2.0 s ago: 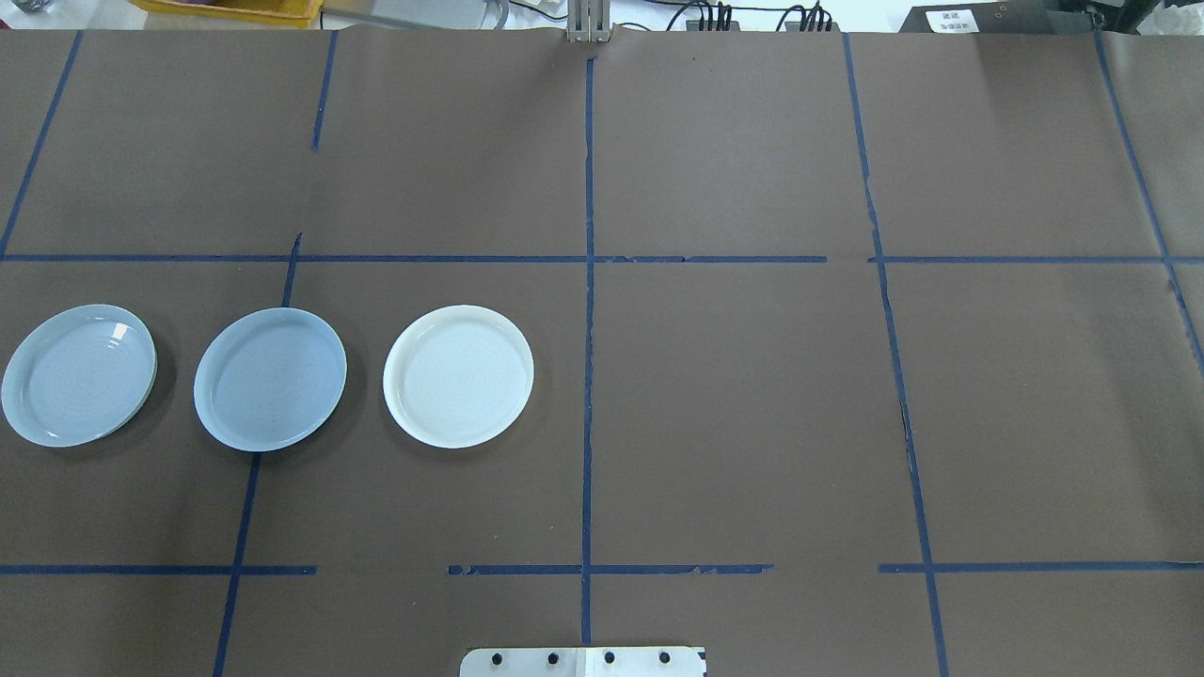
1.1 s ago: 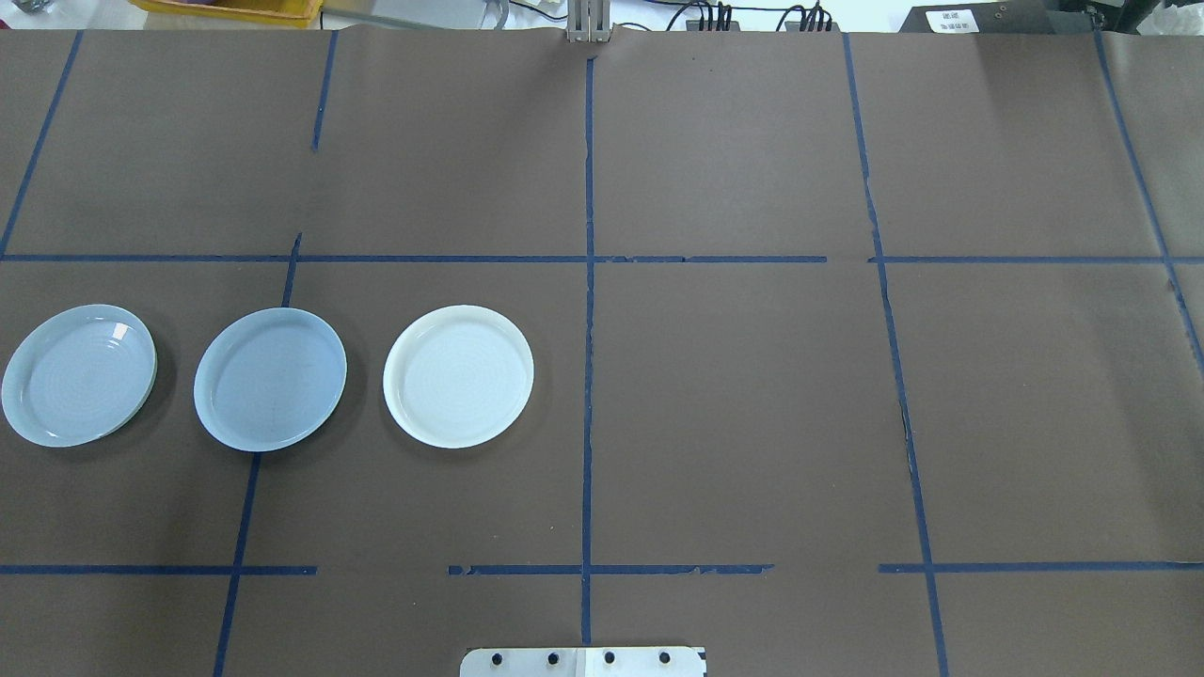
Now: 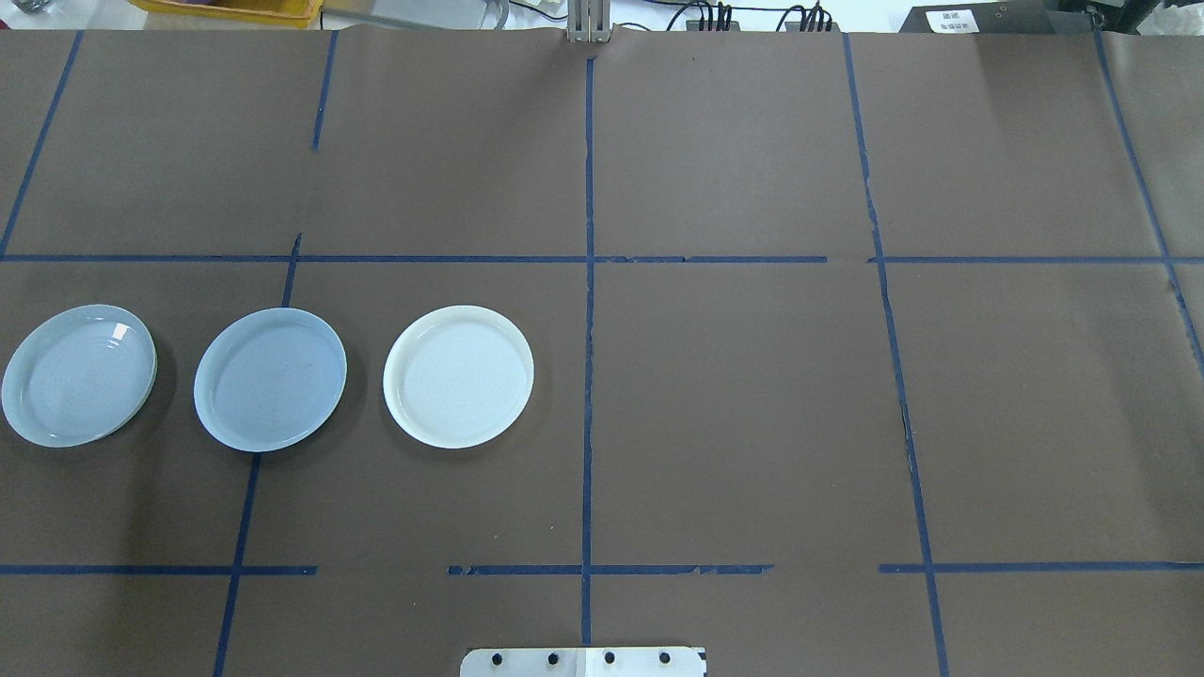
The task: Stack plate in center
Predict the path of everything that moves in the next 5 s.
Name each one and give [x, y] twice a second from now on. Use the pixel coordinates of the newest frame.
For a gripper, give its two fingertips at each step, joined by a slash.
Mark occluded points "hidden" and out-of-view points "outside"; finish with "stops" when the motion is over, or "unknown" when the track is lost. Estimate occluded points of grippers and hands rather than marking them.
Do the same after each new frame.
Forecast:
glossy pale blue plate: [79, 374] [79, 374] [79, 374] [78, 375] [72, 382] [28, 348] [75, 309] [159, 312] [244, 352] [269, 376] [271, 378]
black gripper: outside [23, 357]/[0, 389] [36, 370]/[0, 396] [27, 377]/[4, 391] [13, 386]/[4, 391] outside [47, 314]/[39, 318] [92, 332]/[85, 336] [178, 370]/[167, 376] [205, 383]/[178, 397] [266, 366]/[202, 400]

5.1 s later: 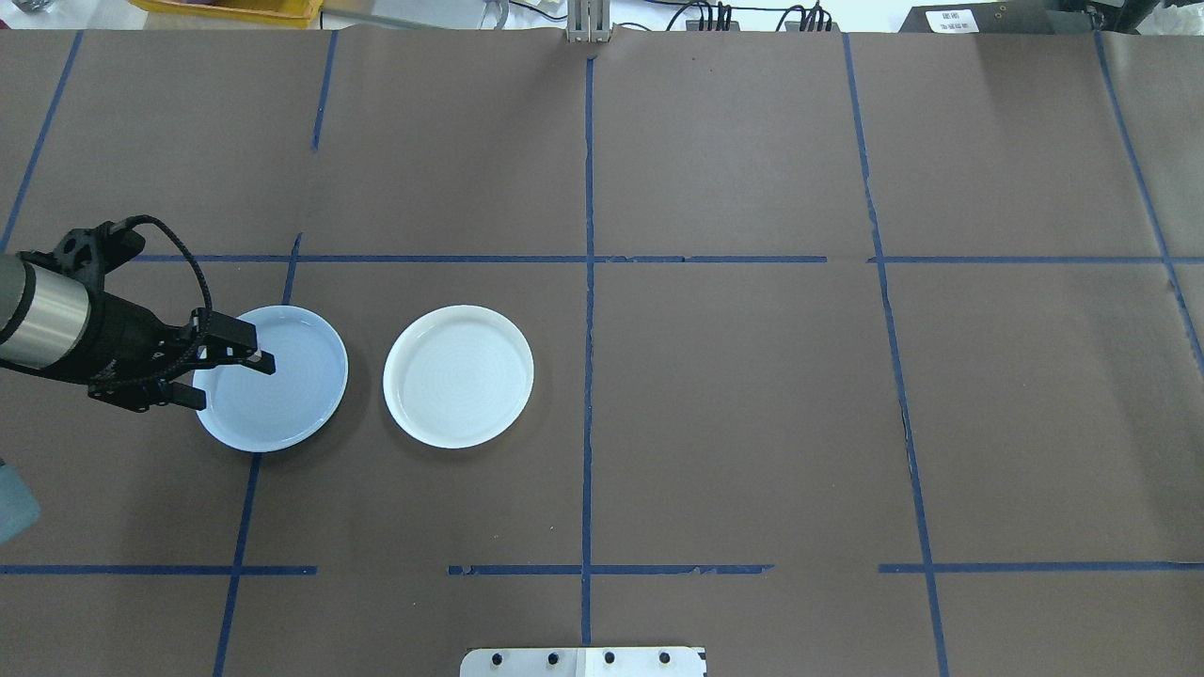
white plate: [457, 376] [457, 376] [457, 376] [457, 376] [459, 378] [476, 392] [435, 370] [305, 365] [277, 369] [263, 375] [269, 376]
black gripper: [275, 363]/[205, 401] [363, 389]/[295, 432] [436, 390]/[375, 439] [434, 406]/[384, 445] [419, 434]/[410, 440] [417, 433]/[410, 439] [365, 409]/[357, 415] [232, 389]/[224, 395] [209, 388]/[202, 394] [194, 389]/[181, 396] [186, 374]/[148, 390]

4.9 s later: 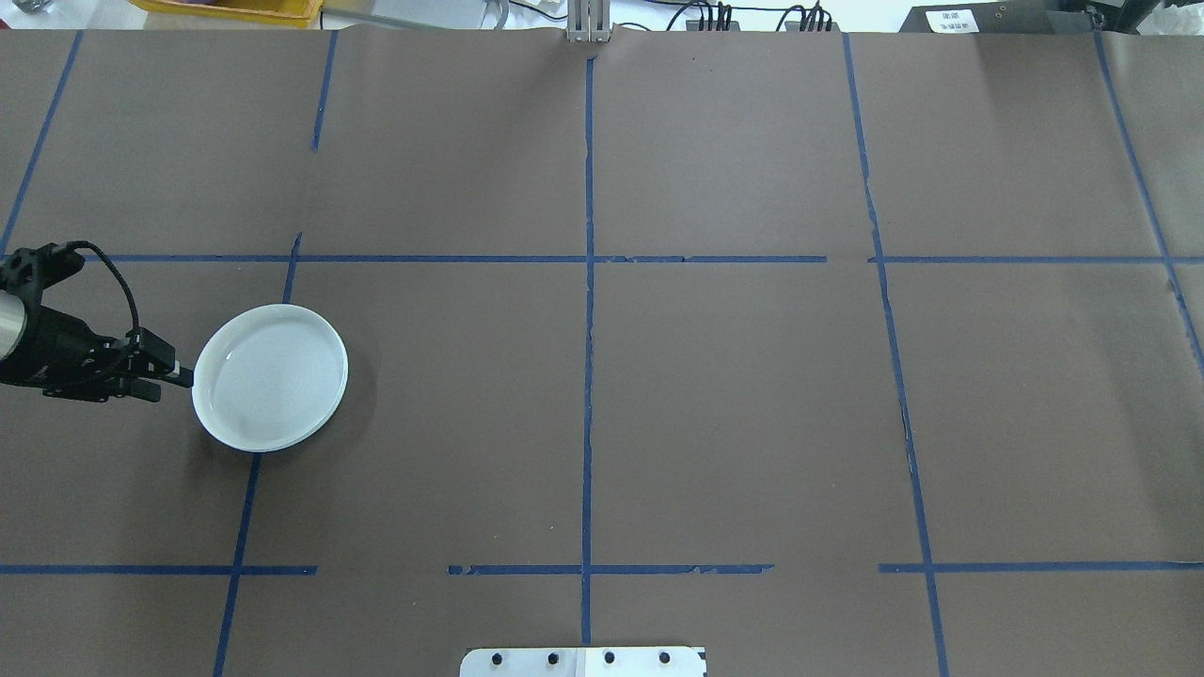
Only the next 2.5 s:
black gripper: [194, 378]/[160, 393] [162, 361]/[111, 382] outside outside outside outside

